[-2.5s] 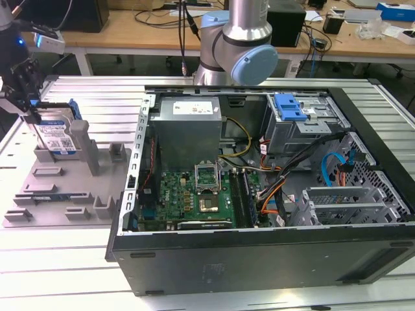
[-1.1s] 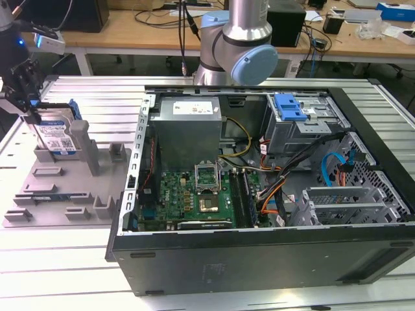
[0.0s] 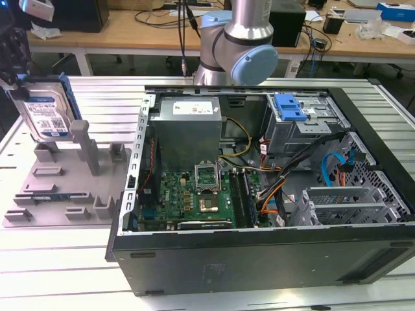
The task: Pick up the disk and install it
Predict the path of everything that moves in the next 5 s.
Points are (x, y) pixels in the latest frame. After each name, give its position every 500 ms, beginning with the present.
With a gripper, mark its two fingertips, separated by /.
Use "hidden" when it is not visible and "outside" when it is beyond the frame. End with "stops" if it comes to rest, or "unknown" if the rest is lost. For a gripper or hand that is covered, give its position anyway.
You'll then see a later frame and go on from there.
hard disk in blue caddy: (47, 111) (41, 97) (36, 84) (32, 73) (29, 67) (27, 62) (27, 62) (30, 62) (38, 62) (47, 62) (55, 62)
gripper: (34, 92)/(29, 100) (28, 78)/(23, 86) (22, 64)/(16, 71) (17, 51)/(10, 58) (14, 44)/(6, 51) (10, 37)/(3, 44) (10, 37)/(3, 44) (10, 37)/(3, 44) (15, 36)/(8, 43) (27, 35)/(20, 41) (38, 36)/(32, 43)

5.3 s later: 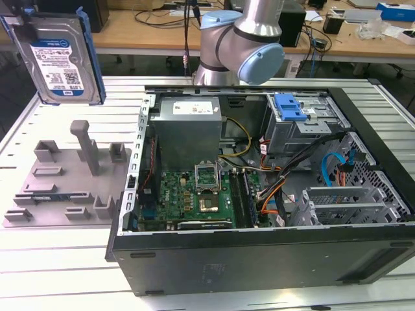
hard disk in blue caddy: (60, 62) (77, 62) (93, 63) (108, 64) (121, 65) (140, 68) (160, 70) (177, 74) (200, 80) (222, 87) (243, 93)
gripper: (48, 36)/(42, 43) (62, 36)/(57, 43) (82, 37)/(77, 44) (97, 38)/(93, 45) (113, 39)/(110, 47) (129, 40)/(126, 48) (150, 43)/(149, 52) (167, 46)/(167, 55) (186, 51)/(186, 60) (206, 56)/(208, 65) (228, 62)/(231, 72)

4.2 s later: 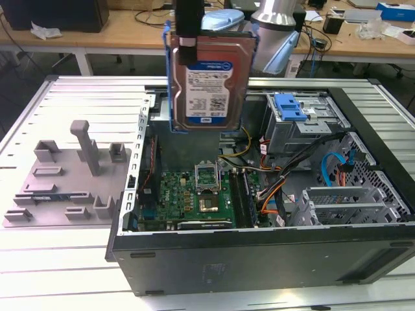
hard disk in blue caddy: (209, 83) (230, 89) (252, 96) (274, 104) (278, 106) (282, 107) (286, 108) (290, 110) (290, 110) (291, 111) (295, 117)
gripper: (193, 53)/(194, 62) (213, 58)/(215, 67) (236, 64)/(239, 74) (261, 71)/(266, 82) (275, 75)/(281, 87) (275, 75)/(282, 87) (276, 75)/(282, 87) (276, 75)/(282, 87) (276, 75)/(282, 87) (276, 75)/(283, 87) (280, 82)/(287, 94)

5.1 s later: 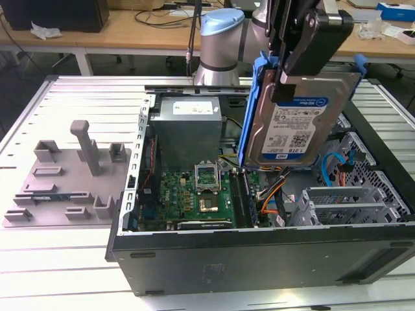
hard disk in blue caddy: (296, 119) (311, 126) (330, 132) (354, 136) (380, 138) (388, 139) (390, 139) (391, 139) (391, 138) (390, 138) (387, 134)
gripper: (282, 84)/(289, 97) (297, 89)/(305, 103) (317, 93)/(326, 107) (344, 96)/(355, 110) (371, 97)/(384, 111) (378, 97)/(391, 111) (378, 97)/(392, 111) (378, 97)/(391, 112) (378, 97)/(391, 112) (377, 96)/(390, 110) (374, 93)/(387, 107)

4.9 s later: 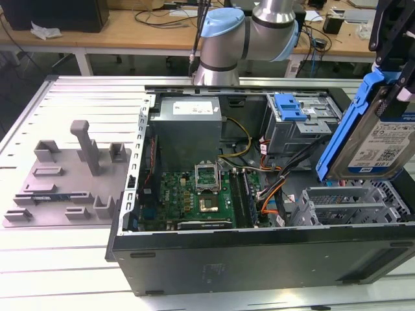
hard disk in blue caddy: (387, 134) (387, 134) (386, 134) (385, 136) (384, 138) (383, 140) (383, 141) (382, 144) (381, 146) (380, 149) (379, 150)
gripper: (375, 94)/(387, 107) (374, 93)/(387, 107) (373, 94)/(386, 108) (372, 96)/(385, 110) (371, 98)/(384, 112) (370, 99)/(383, 113) (369, 102)/(382, 116) (369, 105)/(381, 119) (368, 107)/(380, 121) (367, 110)/(379, 124) (366, 111)/(378, 126)

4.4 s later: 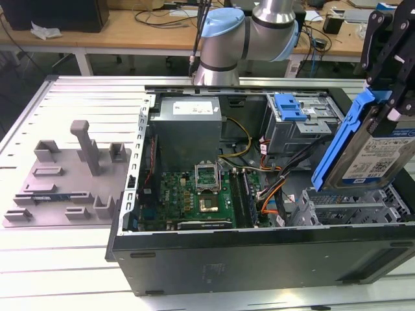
hard disk in blue caddy: (380, 148) (379, 150) (378, 152) (378, 153) (377, 155) (376, 157) (376, 158) (376, 160) (375, 162) (373, 164) (372, 166)
gripper: (367, 109)/(379, 124) (366, 111)/(378, 125) (366, 113)/(378, 128) (365, 115)/(377, 129) (364, 117)/(376, 131) (364, 119)/(376, 133) (364, 120)/(375, 134) (363, 122)/(374, 136) (362, 124)/(374, 138) (362, 125)/(374, 140) (360, 128)/(371, 143)

